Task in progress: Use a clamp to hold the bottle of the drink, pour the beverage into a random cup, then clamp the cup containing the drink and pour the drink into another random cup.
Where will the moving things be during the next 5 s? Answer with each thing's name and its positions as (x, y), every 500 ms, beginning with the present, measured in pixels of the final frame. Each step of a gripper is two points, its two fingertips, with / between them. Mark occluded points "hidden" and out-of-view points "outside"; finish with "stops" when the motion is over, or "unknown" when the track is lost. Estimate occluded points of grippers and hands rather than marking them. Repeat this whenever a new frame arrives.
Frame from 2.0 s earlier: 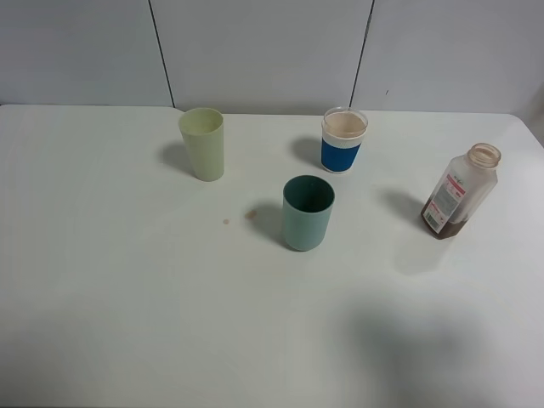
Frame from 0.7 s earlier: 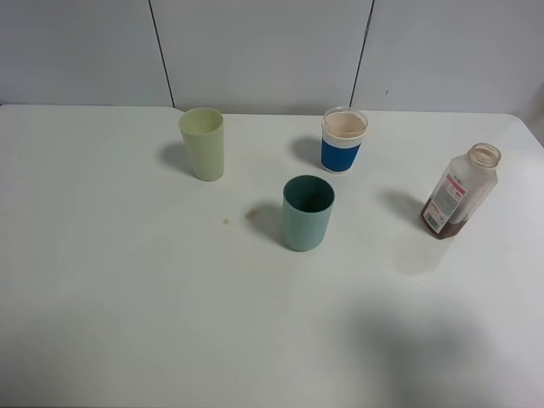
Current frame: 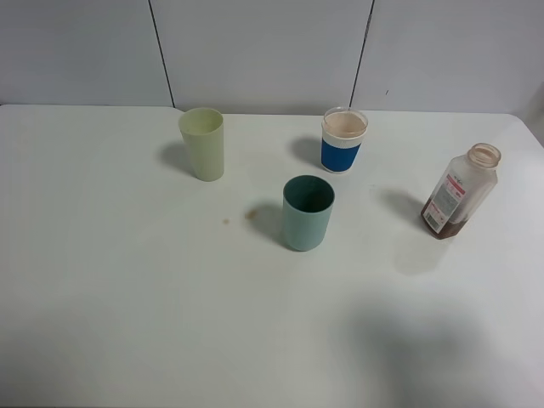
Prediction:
black robot gripper: outside outside outside outside outside outside outside outside (502, 227)/(502, 219) (476, 245)/(476, 237) (474, 244)/(475, 235)

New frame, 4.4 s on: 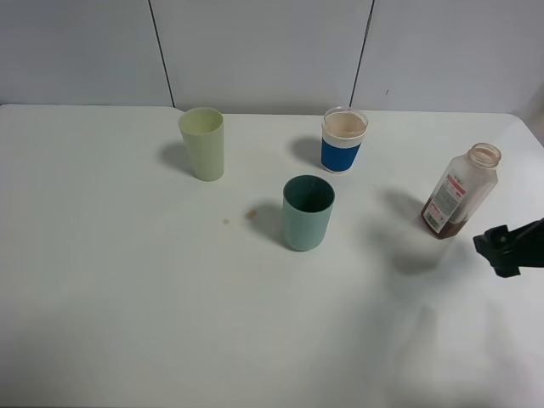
clear plastic drink bottle: (459, 193) (459, 193) (459, 193) (459, 193) (459, 193) (457, 190) (451, 181) (446, 175) stops
black robot gripper: (476, 246)/(476, 237) (475, 244)/(475, 235) (473, 242)/(474, 234) (487, 236)/(487, 227) (477, 230)/(477, 222) (466, 222)/(467, 214) (458, 209)/(459, 201) (449, 200)/(450, 192) (433, 192)/(437, 184) (433, 184)/(438, 176) (422, 195)/(430, 184)

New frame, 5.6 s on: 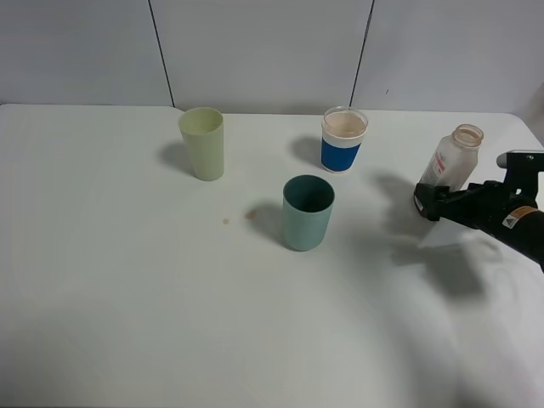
clear plastic drink bottle: (448, 172) (445, 163) (443, 161) (457, 135) (475, 112) (485, 101) (445, 112) (416, 109) (395, 91) (384, 102) (387, 110)
black robot gripper: (417, 196)/(429, 182) (412, 192)/(419, 174) (409, 190)/(417, 172) (420, 167)/(428, 147) (432, 148)/(442, 128) (441, 142)/(450, 120) (408, 159)/(415, 133) (387, 162)/(393, 133) (374, 147)/(378, 118) (376, 163)/(376, 130) (389, 174)/(385, 137)

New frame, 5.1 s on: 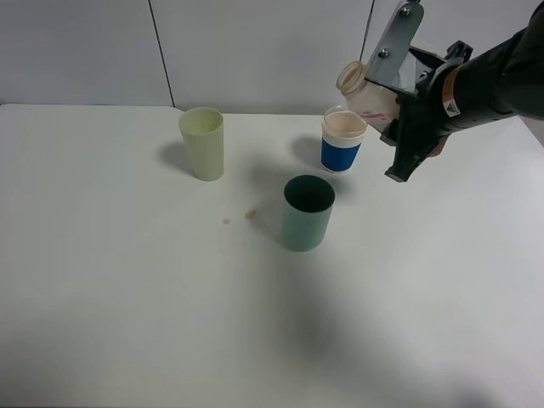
clear plastic drink bottle: (389, 111) (385, 109) (383, 106) (386, 120) (381, 147) (384, 146) (391, 149) (382, 161) (376, 149) (371, 145) (368, 143)
black robot gripper: (394, 176)/(388, 137) (395, 178)/(386, 134) (396, 178)/(385, 133) (403, 195)/(390, 149) (406, 224)/(388, 178) (413, 222)/(392, 177) (427, 223)/(403, 179) (419, 233)/(396, 194) (413, 219)/(391, 182) (411, 213)/(388, 178) (411, 210)/(386, 176)

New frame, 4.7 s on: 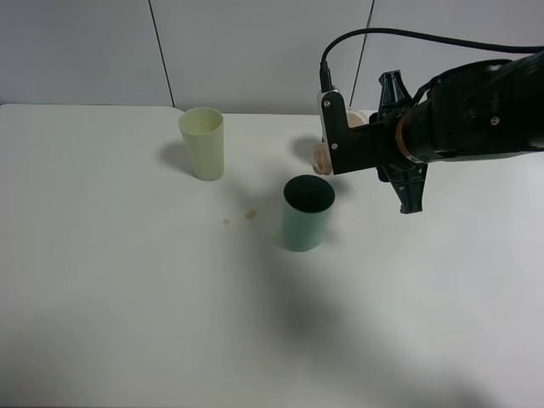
clear plastic drink bottle: (371, 144) (366, 143) (366, 142) (370, 141) (370, 141) (369, 140) (365, 137) (360, 134) (357, 130) (357, 126) (353, 122)
black robot gripper: (411, 212)/(388, 177) (411, 208)/(385, 175) (414, 205)/(386, 173) (419, 204)/(391, 173) (422, 202)/(392, 172) (423, 199)/(393, 170) (421, 196)/(390, 168) (418, 192)/(387, 165) (417, 186)/(385, 160) (418, 176)/(385, 153) (414, 171)/(382, 148)

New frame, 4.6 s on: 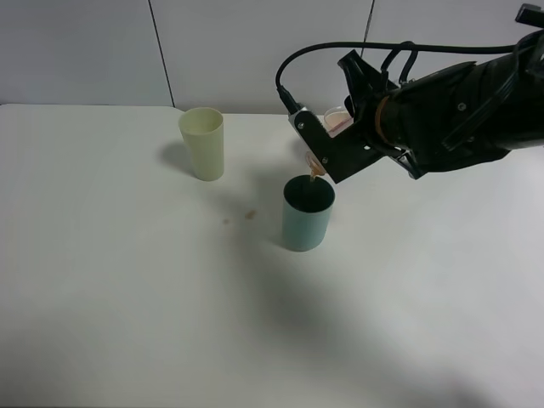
clear plastic drink bottle: (357, 125) (352, 122) (348, 118) (344, 116) (335, 117) (348, 106) (351, 99) (349, 99) (345, 104) (341, 108) (352, 109)
black robot gripper: (418, 175)/(385, 152) (414, 171)/(381, 148) (410, 167)/(377, 144) (406, 163)/(374, 140) (398, 165)/(365, 141) (410, 152)/(378, 129) (413, 144)/(381, 122) (405, 147)/(375, 123) (370, 164)/(354, 131) (334, 182)/(334, 139) (334, 177)/(342, 135)

